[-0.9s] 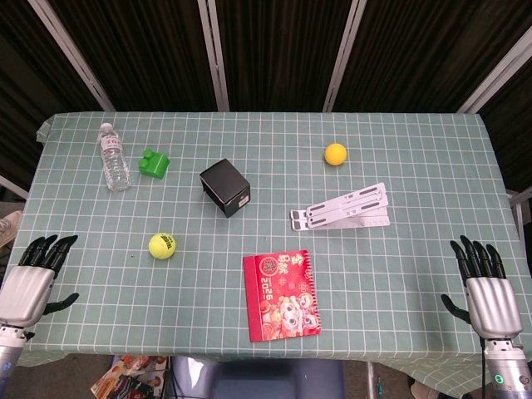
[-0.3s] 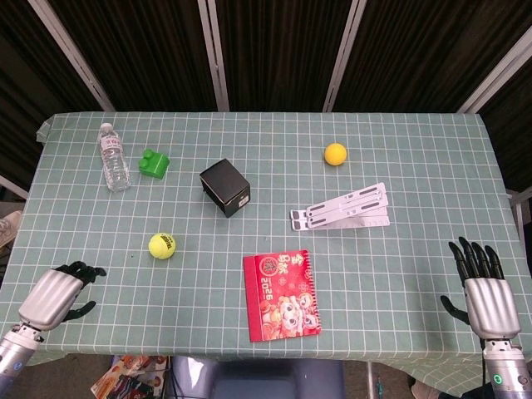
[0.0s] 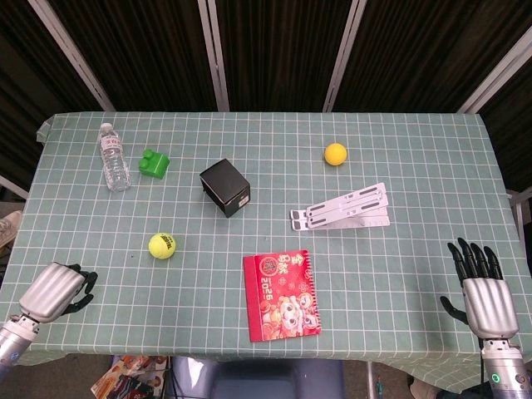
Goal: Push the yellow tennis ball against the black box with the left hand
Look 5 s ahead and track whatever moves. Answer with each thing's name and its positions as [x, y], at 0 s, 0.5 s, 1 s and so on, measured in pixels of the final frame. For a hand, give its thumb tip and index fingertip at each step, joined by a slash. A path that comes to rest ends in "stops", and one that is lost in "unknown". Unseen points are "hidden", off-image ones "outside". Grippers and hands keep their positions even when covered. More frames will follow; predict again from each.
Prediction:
yellow tennis ball: [162, 246] [162, 246] [162, 246] [162, 246] [163, 245] [170, 238] [177, 228] [179, 220] [183, 219] [188, 216] [195, 211]
left robot hand: [91, 297]/[87, 291] [98, 281]/[92, 277] [123, 280]/[120, 276] [138, 278]/[135, 273] [153, 274]/[149, 269] [159, 267]/[156, 262] [166, 258]/[163, 253] [168, 252]/[165, 248] [167, 247]/[165, 242] [172, 242]/[169, 238] [182, 238]/[179, 233]

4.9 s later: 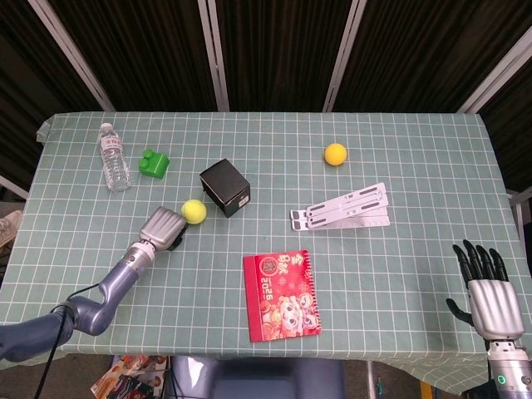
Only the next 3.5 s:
yellow tennis ball: [194, 212] [200, 205] [204, 204] [208, 199] [212, 196] [214, 194] hidden hidden
left robot hand: [181, 239]/[178, 234] [186, 234]/[184, 229] [189, 229]/[186, 225] [198, 233]/[198, 228] [199, 230]/[203, 220] [201, 227]/[207, 216] [201, 232]/[209, 219] [199, 239]/[209, 224]

